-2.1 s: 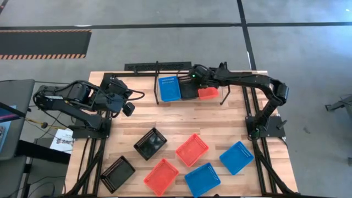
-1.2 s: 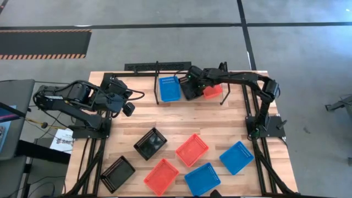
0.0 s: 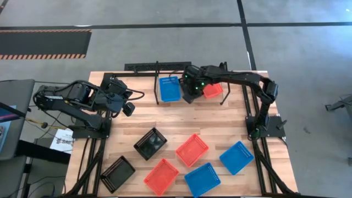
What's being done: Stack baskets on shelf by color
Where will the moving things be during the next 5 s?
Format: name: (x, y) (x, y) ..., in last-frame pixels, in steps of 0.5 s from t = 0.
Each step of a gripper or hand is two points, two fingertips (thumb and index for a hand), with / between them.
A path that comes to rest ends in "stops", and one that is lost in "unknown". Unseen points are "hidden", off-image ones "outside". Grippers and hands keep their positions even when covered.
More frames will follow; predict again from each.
robot's right gripper: (190, 96)/(190, 96) (187, 98)/(187, 98) (189, 95)/(189, 95) (186, 93)/(186, 93) (182, 85)/(182, 85) (183, 81)/(183, 81) (182, 82)/(182, 82) (181, 84)/(181, 84) (182, 82)/(182, 82) (183, 79)/(183, 79) (178, 78)/(178, 78)

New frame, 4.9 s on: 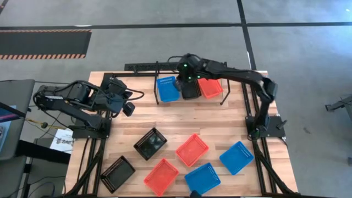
black plastic basket: (150, 144) (150, 144) (150, 144) (150, 144) (150, 144) (150, 144) (150, 144) (152, 144) (156, 146) (161, 108) (163, 78)
robot's left gripper: (132, 93)/(132, 93) (133, 109)/(136, 110) (146, 122)/(148, 124) (147, 136)/(150, 138) (151, 138)/(153, 140) (146, 131)/(149, 133) (144, 132)/(147, 134) (147, 134)/(149, 136) (153, 135)/(153, 135) (153, 101)/(153, 101) (143, 60)/(143, 60)
robot's right gripper: (177, 78)/(177, 78) (192, 72)/(192, 72) (199, 71)/(199, 71) (199, 73)/(199, 73) (199, 73)/(199, 73) (199, 74)/(199, 74) (199, 74)/(199, 74) (199, 74)/(199, 74) (199, 74)/(199, 74) (200, 71)/(200, 71) (204, 68)/(204, 68)

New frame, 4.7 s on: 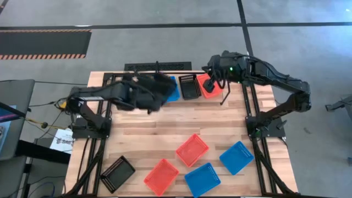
black plastic basket: (161, 88) (164, 71) (166, 57) (164, 55) (163, 56) (163, 56) (164, 55) (166, 55) (160, 60) (154, 66) (157, 70)
robot's left gripper: (150, 80)/(150, 80) (147, 54)/(147, 54) (153, 52)/(153, 52) (152, 51)/(152, 51) (152, 51)/(152, 51) (152, 53)/(152, 53) (152, 52)/(152, 52) (155, 48)/(156, 50) (150, 58)/(150, 58) (150, 62)/(150, 62) (156, 70)/(156, 70)
robot's right gripper: (203, 68)/(203, 68) (194, 72)/(194, 71) (175, 68)/(180, 63) (172, 65)/(178, 59) (167, 68)/(172, 61) (170, 64)/(175, 58) (174, 61)/(174, 60) (176, 61)/(176, 61) (179, 61)/(181, 59) (176, 67)/(178, 64) (174, 69)/(178, 61)

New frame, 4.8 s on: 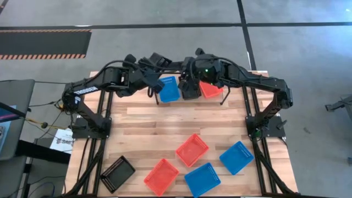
black plastic basket: (156, 68) (158, 73) (160, 78) (169, 82) (182, 84) (195, 86) (190, 87) stops
human hand: outside outside outside outside outside outside (212, 195)/(207, 187) (210, 192)/(205, 181) stops
robot's left gripper: (153, 67)/(153, 67) (159, 74)/(159, 74) (160, 77)/(160, 77) (154, 67)/(156, 70) (144, 75)/(148, 80) stops
robot's right gripper: (175, 68)/(178, 62) (170, 73)/(173, 66) (168, 72)/(170, 68) (172, 73)/(172, 73) (191, 77)/(191, 77) (194, 75)/(194, 75) (185, 76)/(185, 75) stops

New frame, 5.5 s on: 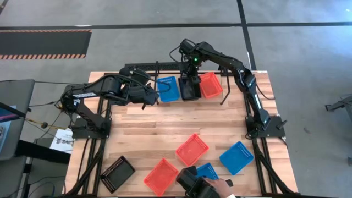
robot's left gripper: (145, 79)/(150, 83) (145, 79)/(150, 83) (145, 79)/(150, 84) (145, 95)/(149, 99) (126, 126)/(129, 128) (119, 146)/(122, 147) (116, 163)/(121, 166) (114, 165)/(119, 169) (118, 163)/(123, 167) (118, 153)/(124, 157) (110, 160)/(116, 164)
robot's right gripper: (188, 76)/(188, 76) (186, 74)/(185, 72) (186, 69)/(186, 66) (207, 73)/(207, 72) (213, 72)/(213, 71) (201, 76)/(201, 75) (194, 81)/(194, 80) stops

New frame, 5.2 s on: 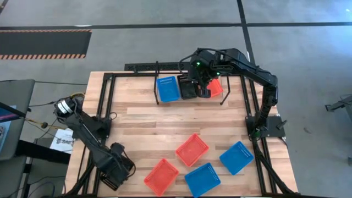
black plastic basket: (117, 173) (117, 173) (120, 175) (122, 175) (140, 152) (142, 115) (153, 92) (179, 86) (193, 82) (191, 83) (190, 82)
robot's left gripper: (109, 162)/(114, 166) (109, 162)/(115, 165) (117, 169)/(122, 171) (120, 166)/(123, 168) (137, 146)/(137, 146) (139, 107)/(139, 107) (152, 79)/(152, 79) (183, 76)/(183, 76) (196, 78)/(196, 78) (185, 78)/(185, 78) (185, 75)/(185, 75)
robot's right gripper: (194, 83)/(194, 82) (193, 84)/(193, 83) (193, 84)/(193, 83) (193, 84)/(193, 83) (195, 81)/(195, 81) (205, 69)/(205, 69) (223, 56)/(223, 56) (227, 59)/(227, 59) (225, 63)/(225, 62) (235, 56)/(236, 56) (251, 48)/(251, 48)

